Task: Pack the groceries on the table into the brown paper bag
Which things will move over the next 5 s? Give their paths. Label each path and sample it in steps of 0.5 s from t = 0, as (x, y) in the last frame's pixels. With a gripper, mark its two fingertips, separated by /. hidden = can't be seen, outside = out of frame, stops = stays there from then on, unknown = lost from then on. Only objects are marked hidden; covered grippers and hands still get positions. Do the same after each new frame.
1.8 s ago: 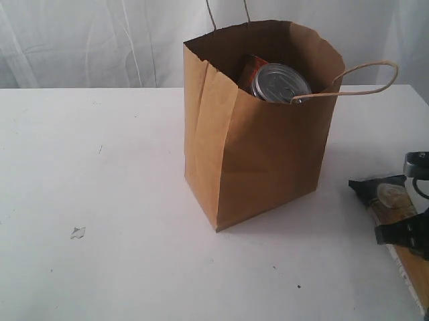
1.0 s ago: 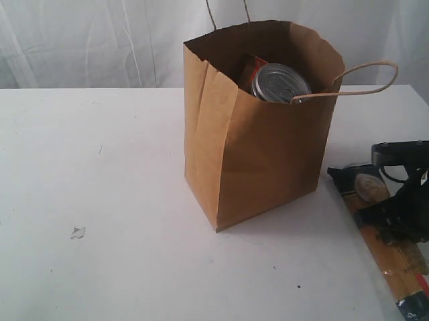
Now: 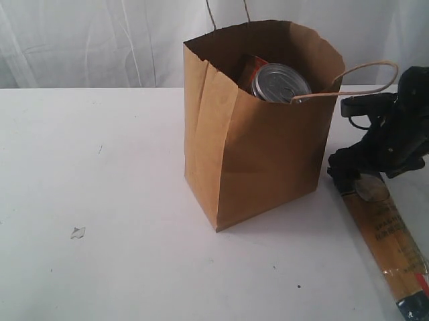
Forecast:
spaghetti packet: (385, 241) (389, 237) (393, 232) (396, 205) (403, 155) (411, 100) (418, 45) (413, 2) (370, 0) (326, 0) (284, 0)
robot's right gripper: (344, 183)/(387, 175) (340, 192)/(378, 186) (348, 190)/(373, 185) (360, 143)/(383, 139) (383, 84)/(408, 80) (414, 26)/outside outside outside outside outside outside

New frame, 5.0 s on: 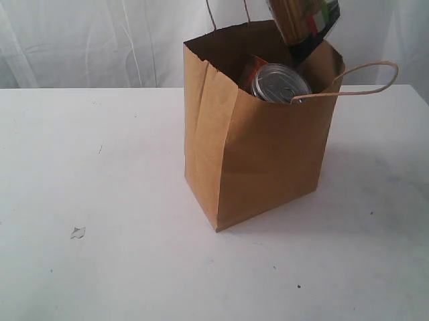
spaghetti packet: (284, 0) (269, 0) (265, 23) (266, 50) (268, 73) (272, 83) (276, 94) (278, 98) (279, 102) (279, 105) (279, 107)
can with silver pull-tab lid: (275, 92) (275, 92) (275, 93) (273, 96) (271, 99) (271, 99) (271, 99) (276, 103) (280, 106) (281, 109) (283, 112)
robot's right gripper: outside outside outside outside outside (248, 7)/(270, 1) (256, 36)/(277, 29) (259, 50)/(279, 44) (259, 56)/(279, 50) (255, 66)/(282, 57) (256, 60)/(291, 48)

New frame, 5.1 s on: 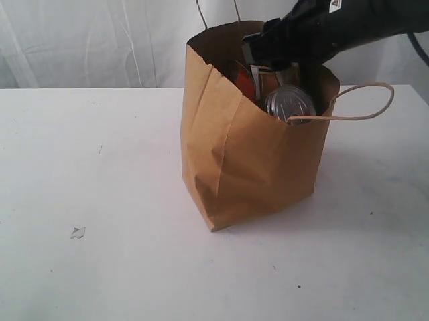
robot's right gripper: (257, 56)/(293, 44) (274, 6)/outside outside outside outside outside outside outside outside (419, 246)/(420, 246) (406, 264)/(407, 263)

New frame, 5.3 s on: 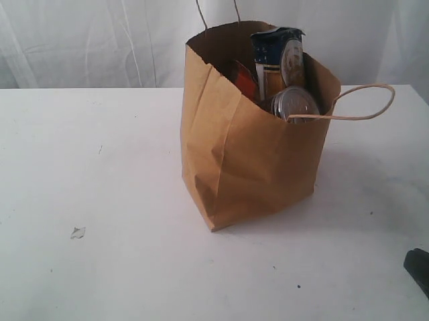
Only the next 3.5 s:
robot's right gripper: (409, 259)/(409, 259) outside outside stops

